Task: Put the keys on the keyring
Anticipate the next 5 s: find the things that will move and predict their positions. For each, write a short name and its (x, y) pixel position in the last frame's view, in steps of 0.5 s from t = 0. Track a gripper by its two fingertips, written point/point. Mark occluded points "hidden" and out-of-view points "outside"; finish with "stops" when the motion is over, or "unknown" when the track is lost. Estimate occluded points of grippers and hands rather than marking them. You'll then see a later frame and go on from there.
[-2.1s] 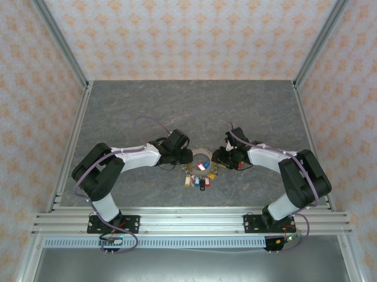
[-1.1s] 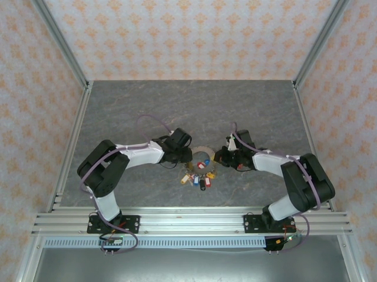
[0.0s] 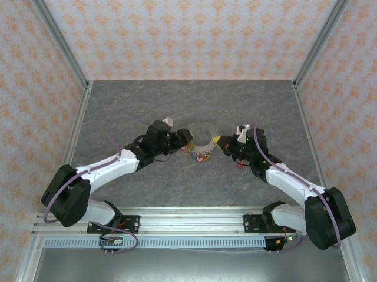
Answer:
metal keyring disc with tagged keys: (201, 139) (201, 133) (203, 128) (199, 122) (202, 118) (205, 116) stops
robot's left gripper: (183, 142)/(191, 136) (189, 135)/(194, 131) (192, 128)/(193, 127) (190, 122)/(191, 121) (191, 116)/(192, 116) (194, 114)/(195, 114) stops
robot's right gripper: (216, 141)/(216, 141) (215, 137)/(215, 137) (216, 133)/(217, 134) (227, 132)/(230, 133) (214, 148)/(216, 145) (214, 142)/(217, 139) (212, 138)/(216, 135) (217, 141)/(220, 138) (213, 142)/(216, 139) (213, 139)/(215, 136) (212, 138)/(213, 136)

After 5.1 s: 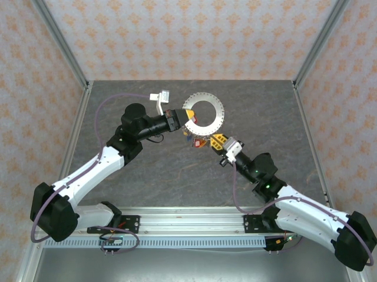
metal keyring disc with tagged keys: (203, 114) (203, 114) (203, 114) (203, 113) (201, 115) (198, 125) (202, 144) (206, 160) (197, 163) stops
robot's left gripper: (192, 113)/(193, 113) (192, 113)/(193, 113) (192, 113)/(193, 113) (192, 112)/(192, 112) (189, 113)/(190, 112) (185, 124)/(187, 123) (180, 130)/(185, 126) (173, 146)/(179, 143) (169, 135)/(180, 136) (187, 148)/(193, 154) (193, 160)/(194, 163)
robot's right gripper: (212, 137)/(213, 135) (211, 136)/(214, 133) (212, 135)/(214, 133) (213, 133)/(213, 132) (214, 132)/(214, 132) (213, 138)/(213, 138) (211, 142)/(211, 142) (209, 150)/(209, 150) (202, 158)/(202, 158) (201, 159)/(201, 159) (200, 160)/(200, 160)

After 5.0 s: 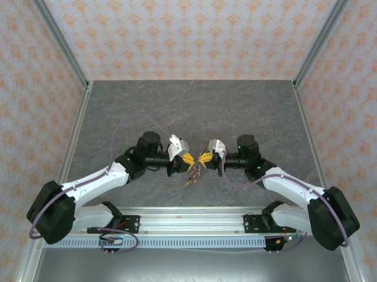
metal keyring disc with tagged keys: (199, 163) (198, 164) (198, 164) (198, 164) (198, 165) (198, 165) (195, 163) (192, 162) stops
robot's left gripper: (193, 160)/(194, 163) (195, 161)/(196, 163) (197, 161)/(198, 163) (194, 157)/(195, 163) (196, 158)/(197, 165) (198, 162)/(198, 162) (192, 156)/(192, 156) stops
robot's right gripper: (200, 160)/(200, 160) (199, 161)/(199, 161) (199, 162)/(199, 162) (199, 161)/(199, 161) (200, 162)/(200, 162) (199, 161)/(199, 161) (203, 160)/(204, 154) (195, 158)/(196, 152) (193, 156)/(193, 151) (192, 155)/(192, 155) (194, 153)/(194, 153)

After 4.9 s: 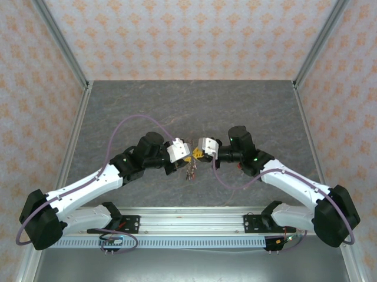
robot's right gripper: (193, 154)/(193, 154) (193, 153)/(193, 153) (195, 155)/(196, 150) (236, 130)/(243, 130) (246, 155)/(255, 158) (240, 153)/(248, 155) (239, 158)/(245, 160) (243, 155)/(251, 158) (242, 156)/(248, 161) (243, 157)/(246, 159) (244, 157)/(245, 158)

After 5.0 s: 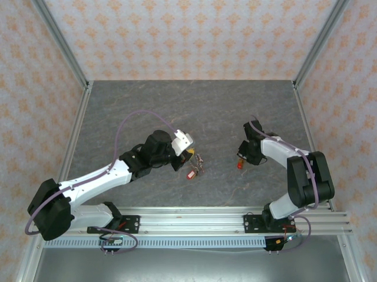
metal keyring disc with tagged keys: (194, 157) (195, 156) (196, 156) (196, 156) (196, 156) (196, 156) (196, 156) (196, 156) (199, 158) (201, 161) (201, 162)
red-tagged key: (240, 164) (239, 164) (239, 164) (239, 164) (239, 164) (239, 164) (239, 164) (233, 153) (224, 147) (216, 155) (209, 160)
robot's left gripper: (193, 151)/(193, 151) (193, 151)/(193, 151) (194, 151)/(194, 151) (194, 151)/(194, 151) (194, 151)/(194, 151) (194, 151)/(194, 151) (194, 151)/(194, 151) (194, 151)/(194, 151) (197, 152)/(197, 152) (200, 155)/(200, 155) (201, 156)/(201, 156)
robot's right gripper: (244, 157)/(246, 158) (239, 155)/(244, 157) (240, 155)/(244, 157) (239, 157)/(241, 158) (240, 158)/(241, 159) (239, 158)/(241, 158) (240, 158)/(241, 158) (237, 145)/(237, 145) (225, 147)/(225, 147) (217, 152)/(217, 152) (208, 158)/(208, 158)

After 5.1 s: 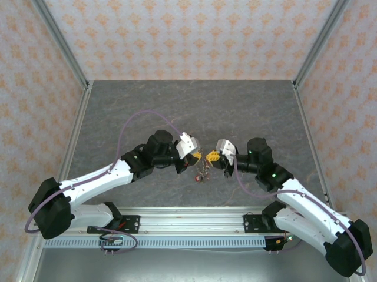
robot's right gripper: (208, 157)/(208, 157) (205, 156)/(205, 156) (204, 155)/(204, 155) (204, 154)/(204, 154) (202, 154)/(202, 154) (205, 151)/(205, 151) (209, 151)/(212, 145) (211, 153)/(215, 147) (206, 154)/(207, 152) (212, 156)/(213, 153) (209, 159)/(211, 153)

